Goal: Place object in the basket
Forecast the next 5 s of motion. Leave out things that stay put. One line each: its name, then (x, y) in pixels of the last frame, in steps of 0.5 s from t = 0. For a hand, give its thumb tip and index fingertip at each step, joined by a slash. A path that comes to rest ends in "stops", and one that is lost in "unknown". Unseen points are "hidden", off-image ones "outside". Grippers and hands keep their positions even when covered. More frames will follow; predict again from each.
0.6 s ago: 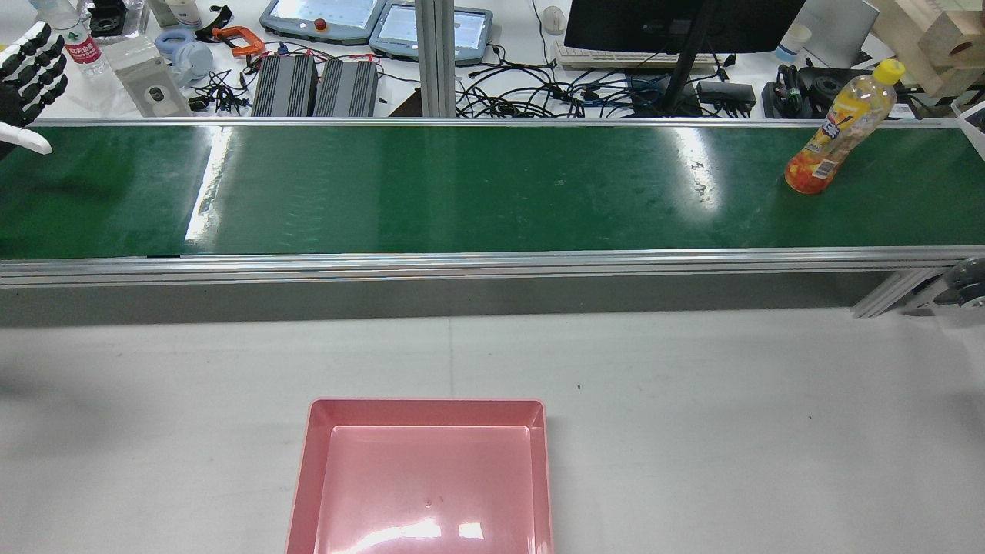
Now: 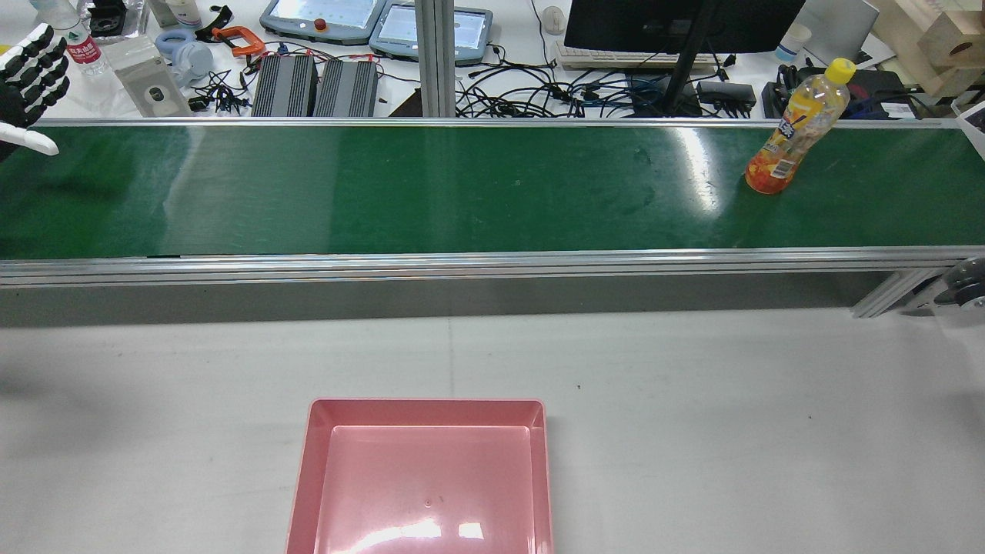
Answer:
orange drink bottle with yellow cap: (799, 128) (760, 128) (722, 128) (665, 126) (609, 126) (560, 126) (519, 125) (481, 125) (438, 125) (390, 124) (326, 123)
black and white robot hand: (55, 151)/(66, 80) (53, 149)/(67, 77) (50, 147)/(68, 74) (48, 141)/(68, 69) (51, 140)/(69, 65) (53, 141)/(69, 66) (60, 145)/(74, 69) (73, 152)/(93, 79) (81, 149)/(101, 79) (92, 143)/(110, 75) (128, 139)/(142, 75)

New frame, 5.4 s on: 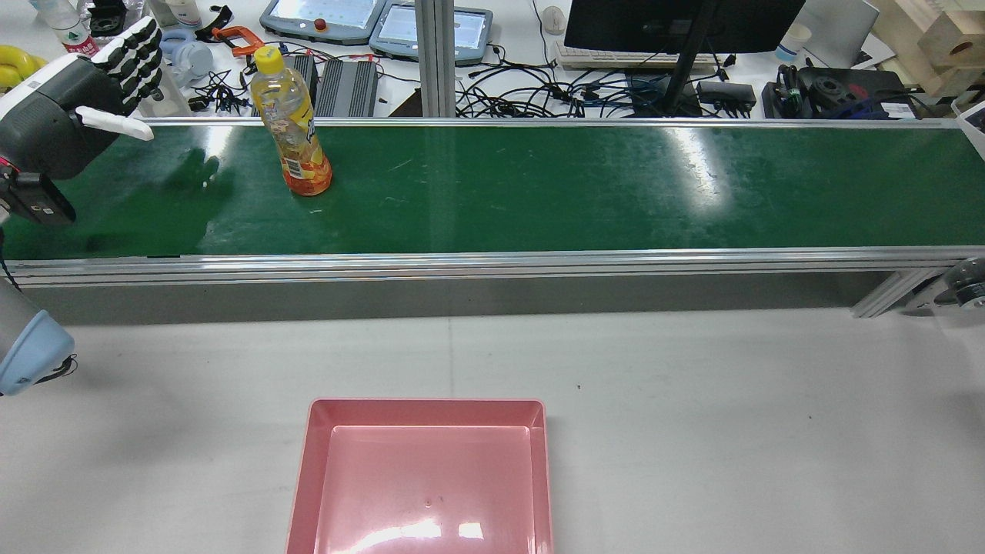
orange drink bottle with yellow cap: (291, 123) (265, 122) (193, 122) (166, 122) (130, 122) (132, 117) (203, 171) (265, 246) (346, 372) (365, 402) (474, 494)
black and white robot hand: (151, 135)/(160, 72) (162, 142)/(171, 79) (168, 146)/(176, 81) (164, 144)/(174, 80) (137, 130)/(151, 118) (141, 125)/(152, 117) (206, 191)/(218, 183) (268, 273)/(279, 266) (354, 411)/(366, 401) (379, 492)/(416, 392) (399, 528)/(461, 328)

